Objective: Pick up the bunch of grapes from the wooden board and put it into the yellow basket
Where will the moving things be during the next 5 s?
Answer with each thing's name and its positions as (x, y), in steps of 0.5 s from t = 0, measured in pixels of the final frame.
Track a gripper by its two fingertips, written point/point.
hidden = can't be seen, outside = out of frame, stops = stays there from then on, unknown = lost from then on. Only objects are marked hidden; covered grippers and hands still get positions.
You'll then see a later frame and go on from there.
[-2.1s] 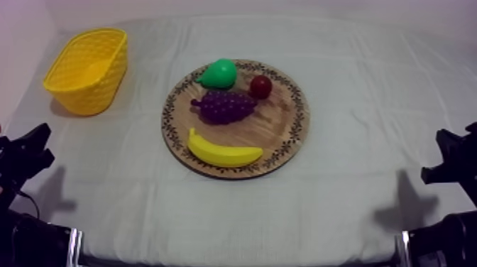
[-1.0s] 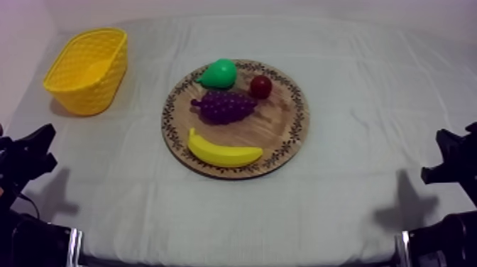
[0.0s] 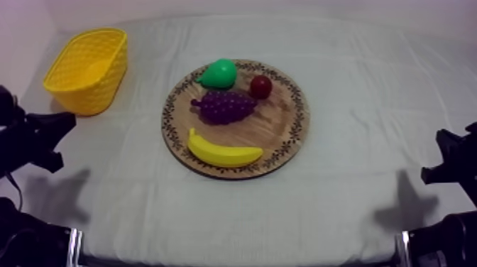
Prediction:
robot's left gripper: (74, 125)/(74, 125) (80, 80)/(80, 80) (146, 66)/(146, 66) (202, 69)/(202, 69) (213, 66)/(214, 69) (210, 70)/(220, 94) (211, 74)/(224, 109) (218, 86)/(232, 122) (219, 89)/(233, 124) (217, 94)/(231, 126) (215, 101)/(229, 127)

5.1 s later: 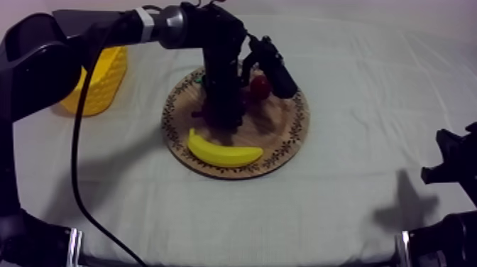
purple bunch of grapes: (225, 108) (219, 96) (212, 72) (192, 42) (140, 23) (85, 26) (68, 35) (77, 47) (86, 67) (91, 82) (91, 82)
robot's left gripper: (215, 102)/(229, 127) (210, 93)/(224, 119) (200, 62)/(217, 93) (183, 45)/(203, 73) (127, 25)/(151, 40) (65, 33)/(90, 37) (58, 40)/(83, 42) (69, 57)/(94, 59) (69, 69)/(102, 71) (63, 66)/(99, 68) (47, 63)/(81, 64)

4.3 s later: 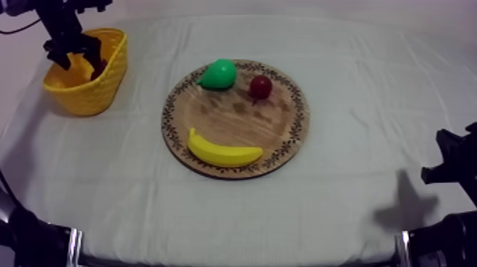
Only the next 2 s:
robot's left gripper: (66, 69)/(101, 70) (54, 63)/(90, 64) (39, 65)/(67, 66) (36, 84)/(55, 87) (46, 120)/(50, 121)

